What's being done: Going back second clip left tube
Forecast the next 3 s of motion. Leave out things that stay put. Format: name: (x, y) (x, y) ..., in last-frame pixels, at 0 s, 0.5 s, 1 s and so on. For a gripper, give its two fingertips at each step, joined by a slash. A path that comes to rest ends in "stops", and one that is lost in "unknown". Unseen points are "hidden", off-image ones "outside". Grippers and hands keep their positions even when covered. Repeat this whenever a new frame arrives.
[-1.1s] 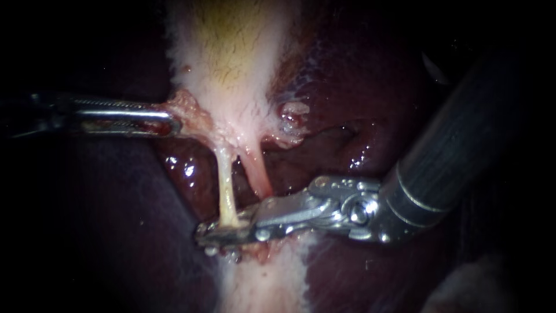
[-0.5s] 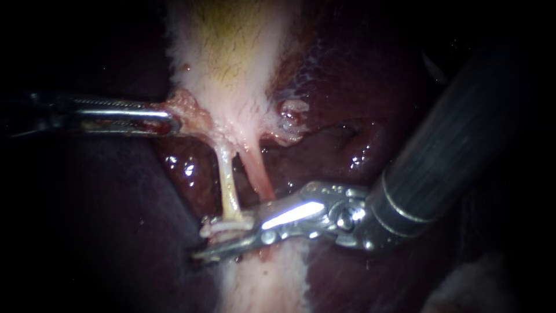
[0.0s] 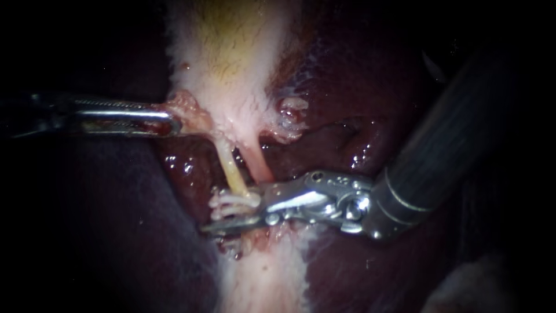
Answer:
yellowish tube: (238, 184) (238, 184) (239, 184) (238, 184) (239, 184) (245, 183) (251, 183)
white surgical clip: (235, 200) (236, 202) (236, 203) (236, 203) (237, 202) (242, 202) (247, 202)
white surgical clip: (234, 211) (236, 212) (236, 214) (237, 214) (238, 214) (242, 213) (247, 213)
yellow-pink gallbladder: (231, 64) (231, 64) (231, 64) (231, 64) (232, 64) (239, 63) (245, 62)
left gripper: (181, 122)/(179, 130) (179, 123)/(177, 132) (177, 123)/(176, 132) (177, 123)/(176, 132) (180, 123)/(179, 132) (196, 120)/(195, 129) (212, 116)/(210, 126)
right gripper: (216, 192)/(202, 230) (238, 171)/(223, 214) (277, 166)/(269, 215) (322, 153)/(315, 203) (343, 136)/(342, 191) (343, 141)/(343, 196) (342, 145)/(344, 201)

